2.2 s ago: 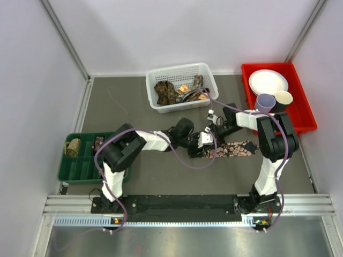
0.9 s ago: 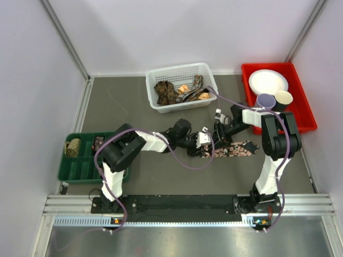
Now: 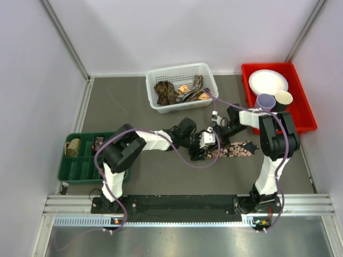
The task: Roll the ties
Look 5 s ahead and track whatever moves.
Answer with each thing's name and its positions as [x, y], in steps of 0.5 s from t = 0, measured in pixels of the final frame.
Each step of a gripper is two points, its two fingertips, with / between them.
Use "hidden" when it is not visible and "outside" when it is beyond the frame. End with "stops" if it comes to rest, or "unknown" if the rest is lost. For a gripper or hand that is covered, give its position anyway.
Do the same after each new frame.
robot's left gripper: [204, 147]/[205, 159] [208, 145]/[208, 157] [210, 146]/[211, 155] [212, 147]/[214, 156] [212, 148]/[212, 155] [211, 148]/[212, 155] [211, 148]/[212, 155] [212, 145]/[212, 157] [216, 146]/[217, 158] [215, 146]/[216, 153] [210, 145]/[211, 152]
robot's right gripper: [209, 151]/[209, 151] [212, 152]/[212, 152] [212, 152]/[212, 152] [212, 152]/[212, 152] [212, 151]/[213, 151] [212, 140]/[215, 142] [212, 146]/[212, 146] [215, 147]/[215, 147] [217, 148]/[217, 148] [216, 147]/[216, 147] [212, 143]/[216, 144]

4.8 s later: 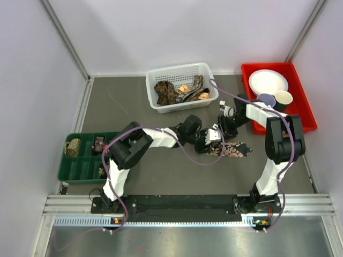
robot's right gripper: [214, 141]/[218, 142] [210, 145]/[212, 145] [212, 147]/[212, 147] [216, 147]/[216, 147] [215, 143]/[221, 144] [214, 146]/[214, 146] [217, 147]/[217, 147] [217, 147]/[217, 147] [218, 142]/[223, 143] [215, 145]/[215, 145] [221, 146]/[221, 146]

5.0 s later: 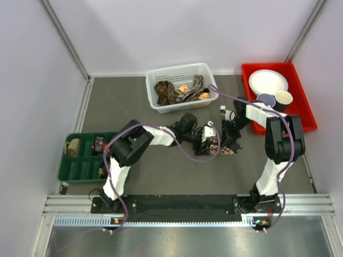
robot's left gripper: [211, 142]/[211, 154] [217, 144]/[218, 153] [211, 146]/[211, 151] [211, 146]/[211, 151] [210, 142]/[210, 156] [217, 142]/[217, 155] [217, 145]/[218, 153] [213, 145]/[214, 153] stops
robot's right gripper: [221, 146]/[221, 146] [223, 147]/[223, 147] [222, 142]/[227, 143] [215, 144]/[219, 145] [219, 147]/[219, 147] [222, 148]/[222, 148] [223, 148]/[223, 148] [228, 139]/[239, 143] [219, 143]/[225, 147] [218, 145]/[222, 148] [217, 147]/[222, 149]

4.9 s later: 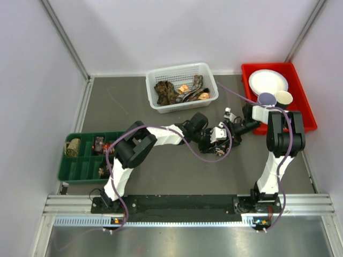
black and pink floral tie: [221, 148] [220, 148] [216, 147] [216, 148] [215, 148] [213, 148] [211, 148] [210, 147] [206, 142] [200, 137] [196, 133]
robot's left gripper: [213, 145]/[214, 153] [213, 144]/[214, 153] [205, 139]/[205, 155] [206, 140]/[206, 156] [204, 130]/[204, 147] [208, 142]/[206, 158] [211, 142]/[210, 156] [207, 143]/[206, 159] [179, 130]/[188, 138] [184, 133]/[190, 129] [194, 138]/[199, 133]
robot's right gripper: [217, 147]/[221, 149] [220, 149]/[220, 149] [221, 149]/[221, 149] [220, 149]/[220, 149] [218, 150]/[218, 150] [215, 149]/[215, 149] [213, 149]/[213, 149] [213, 148]/[213, 148] [213, 143]/[213, 143] [205, 137]/[205, 137] [200, 136]/[200, 136]

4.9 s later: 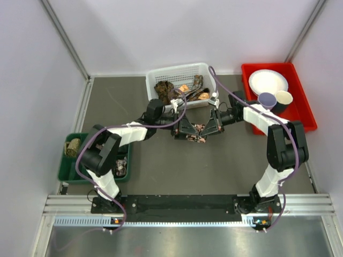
black and pink floral tie: [196, 133] [196, 134] [195, 134] [190, 136] [166, 137] [124, 140] [88, 152] [82, 165] [82, 169] hidden hidden
robot's left gripper: [193, 138]/[198, 133] [196, 138]/[199, 133] [197, 137]/[198, 134] [194, 139]/[196, 136] [166, 137]/[170, 139] [114, 137]/[119, 142] [75, 149]/[82, 151] [71, 165]/[78, 167] [71, 164]/[75, 171] [71, 169]/[73, 177] [75, 171]/[77, 178]
robot's right gripper: [200, 136]/[200, 136] [199, 136]/[199, 136] [200, 136]/[200, 136] [200, 138]/[201, 139] [201, 139]/[206, 141] [204, 142]/[210, 141] [205, 144]/[212, 143] [206, 146]/[214, 144] stops

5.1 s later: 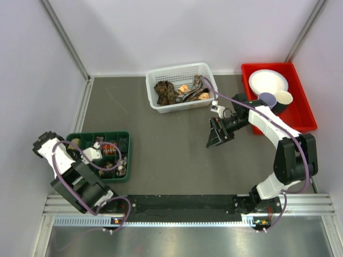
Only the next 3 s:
robot's left gripper: [76, 171]/[78, 178] [82, 173]/[83, 179] [85, 174]/[86, 180] [85, 164]/[87, 180] [70, 147]/[75, 164] [97, 95]/[110, 111] [129, 125]/[145, 128]
robot's right gripper: [207, 147]/[215, 145] [207, 147]/[216, 146] [207, 148]/[216, 146] [207, 148]/[216, 146] [207, 148]/[216, 146] [218, 126]/[231, 119] [226, 141]/[240, 137]

